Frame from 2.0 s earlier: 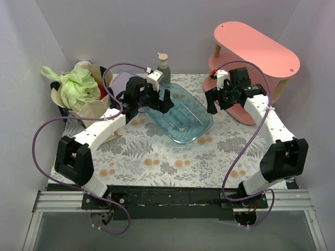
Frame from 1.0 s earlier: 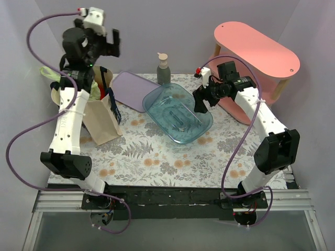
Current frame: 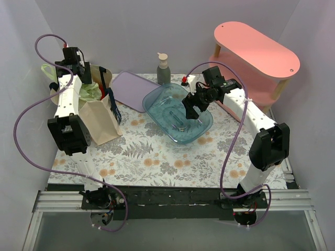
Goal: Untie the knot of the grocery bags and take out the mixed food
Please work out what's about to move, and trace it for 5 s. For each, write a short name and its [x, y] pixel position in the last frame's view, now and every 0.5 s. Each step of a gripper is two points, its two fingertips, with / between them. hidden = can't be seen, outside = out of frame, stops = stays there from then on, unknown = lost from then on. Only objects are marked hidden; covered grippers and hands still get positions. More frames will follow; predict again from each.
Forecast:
light green plastic bag: [79, 90] [79, 92] [79, 77] [105, 55] [172, 136] [150, 153] [150, 159] [155, 163] [154, 163] [155, 161] [159, 156]
robot's left gripper: [63, 84]/[83, 83] [76, 93]/[77, 93] [60, 59]/[61, 59] [112, 34]/[113, 35] [154, 124]/[154, 124] [151, 141]/[152, 142] [150, 124]/[159, 139] [140, 149]/[146, 164] [142, 152]/[145, 159] [138, 154]/[138, 154] [133, 139]/[140, 149]
robot's right gripper: [186, 118]/[194, 106] [187, 118]/[195, 106] [189, 116]/[197, 103] [197, 111]/[207, 98] [208, 128]/[217, 116] [207, 140]/[210, 135] [212, 113]/[217, 108] [183, 145]/[184, 129] [163, 158]/[164, 146] [168, 149]/[168, 149] [179, 137]/[181, 125]

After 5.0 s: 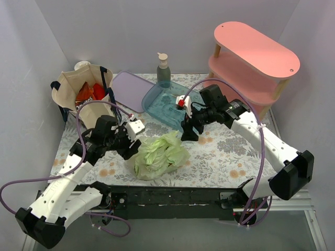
light green plastic bag: [159, 156] [159, 158] [159, 158] [159, 157] [168, 147] [169, 147] [168, 148] [165, 127] [180, 128] [181, 134] [185, 141]
robot's left gripper: [132, 141]/[138, 151] [146, 132]/[151, 143] [145, 135]/[151, 146] [144, 141]/[144, 142] [135, 138]/[137, 141] [150, 120]/[158, 130] [160, 130]/[161, 132] [135, 102]/[136, 103] [117, 96]/[135, 109] [138, 111]/[152, 119] [151, 120]/[162, 127]
robot's right gripper: [180, 139]/[183, 128] [167, 138]/[170, 126] [161, 135]/[164, 123] [167, 133]/[167, 133] [188, 127]/[191, 122] [179, 120]/[186, 105] [178, 126]/[180, 121] [171, 95]/[171, 95] [164, 97]/[164, 97] [167, 105]/[167, 105] [175, 115]/[175, 115]

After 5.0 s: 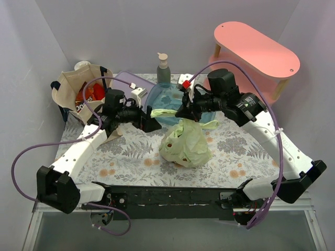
light green plastic bag: [185, 141] [191, 157] [193, 158] [191, 153] [167, 140] [158, 137] [160, 138] [164, 136] [167, 133] [165, 137] [164, 135]
bunch of red grapes: hidden [191, 150] [192, 151] [186, 150] [167, 141] [157, 141] hidden hidden hidden hidden hidden
robot's left gripper: [151, 120]/[162, 127] [184, 125]/[191, 134] [191, 130]/[196, 139] [176, 127]/[176, 127] [130, 116]/[131, 116] [123, 129]/[135, 144] [152, 99]/[163, 111] [160, 117]/[168, 133] [157, 123]/[157, 123] [163, 120]/[163, 120] [161, 118]/[161, 118]
robot's right gripper: [175, 115]/[175, 115] [193, 138]/[193, 138] [200, 138]/[200, 138] [201, 135]/[201, 135] [182, 99]/[182, 99] [186, 129]/[186, 129] [185, 114]/[185, 114] [190, 112]/[190, 112] [192, 106]/[198, 98] [171, 137]/[171, 134] [152, 137]/[152, 137]

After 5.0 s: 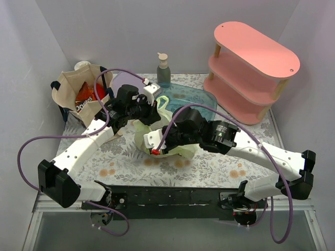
light green plastic bag: [164, 135] [160, 134] [156, 127] [154, 131] [153, 134] [151, 134] [152, 137] [156, 143] [158, 147] [156, 143] [158, 142]
bunch of red grapes: hidden hidden [154, 125] hidden hidden hidden hidden hidden hidden hidden [152, 138]
robot's left gripper: [161, 118]/[161, 118] [158, 117]/[158, 117] [154, 105]/[154, 105] [154, 113]/[154, 113] [152, 114]/[152, 114] [151, 114]/[151, 115] [151, 117]/[152, 117] [135, 121]/[149, 130] [130, 130]/[144, 140] [129, 128]/[133, 131] [130, 133]/[135, 136]
robot's right gripper: [152, 138]/[152, 138] [164, 146]/[164, 146] [172, 183]/[172, 183] [144, 132]/[144, 132] [154, 134]/[154, 134] [158, 126]/[158, 126] [153, 167]/[153, 167] [167, 181]/[167, 181] [153, 149]/[153, 149] [146, 150]/[146, 150] [164, 129]/[164, 129]

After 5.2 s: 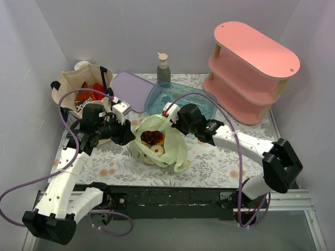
light green plastic bag: [159, 142] [158, 143] [157, 143] [157, 143] [157, 143] [159, 145] [158, 147] [154, 146] [155, 146] [157, 148] [157, 149]
bunch of red grapes: [152, 138] hidden hidden hidden hidden [150, 146] [149, 149] [145, 145] [146, 146] [147, 144] [145, 134]
robot's left gripper: [131, 133]/[135, 137] [133, 136]/[134, 136] [133, 135]/[133, 136] [131, 135]/[132, 136] [133, 136]/[134, 137] [132, 135]/[133, 135] [132, 134]/[132, 134] [133, 126]/[136, 132] [137, 134]/[142, 143] [145, 140]/[145, 140] [143, 126]/[143, 127]
robot's right gripper: [177, 124]/[177, 124] [159, 141]/[159, 140] [152, 140]/[152, 140] [149, 146]/[148, 132] [150, 136]/[150, 136] [151, 139]/[151, 139] [147, 148]/[147, 148] [145, 139]/[145, 139] [146, 140]/[146, 140] [148, 141]/[148, 139] [157, 136]/[156, 120]

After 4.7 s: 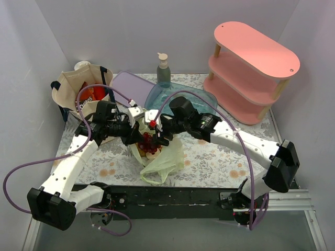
light green plastic bag: [158, 149] [157, 150] [156, 150] [156, 148] [156, 147] [155, 145] [156, 145] stops
bunch of red grapes: [148, 143] [144, 129] [143, 125] [150, 141] [150, 143] [150, 143] [153, 140] [154, 139] [159, 122] [175, 78] [172, 86]
robot's left gripper: [144, 139]/[144, 140] [144, 121]/[144, 122] [145, 116]/[145, 116] [131, 103]/[138, 111] [129, 105]/[138, 114] [126, 104]/[136, 113] [124, 105]/[135, 115] [122, 102]/[134, 112] [120, 100]/[133, 108] [119, 106]/[131, 113] [116, 107]/[128, 114]
robot's right gripper: [150, 142]/[150, 130] [153, 132]/[153, 116] [150, 121]/[150, 121] [153, 111]/[153, 111] [145, 146]/[145, 143] [147, 145]/[150, 140] [151, 142]/[151, 142] [153, 128]/[153, 128] [155, 118]/[155, 118] [179, 57]/[179, 57] [171, 73]/[171, 73]

